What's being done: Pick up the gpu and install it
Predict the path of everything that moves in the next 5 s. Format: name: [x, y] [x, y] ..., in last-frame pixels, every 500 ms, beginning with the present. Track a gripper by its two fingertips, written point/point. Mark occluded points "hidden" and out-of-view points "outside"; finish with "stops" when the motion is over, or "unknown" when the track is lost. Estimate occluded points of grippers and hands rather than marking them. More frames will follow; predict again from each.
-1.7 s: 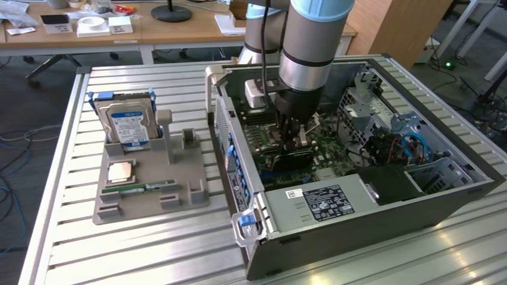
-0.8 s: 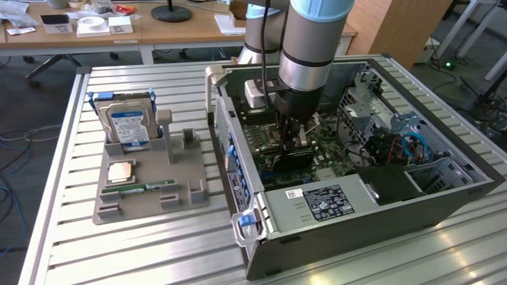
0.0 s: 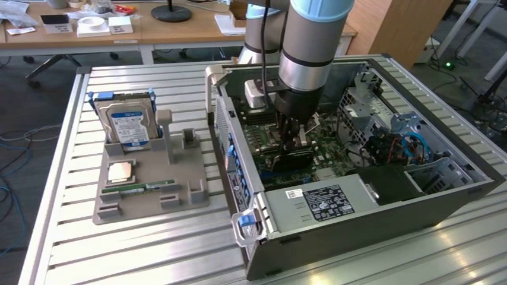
gripper: [283, 150]/[283, 150] [283, 150]/[283, 150] [283, 150]/[283, 150] [283, 148]/[283, 148] [285, 145]/[285, 145] [287, 143]/[287, 143] [288, 141]/[288, 141] [288, 138]/[288, 138] [289, 136]/[289, 136] [290, 133]/[290, 133] [291, 130]/[291, 130]

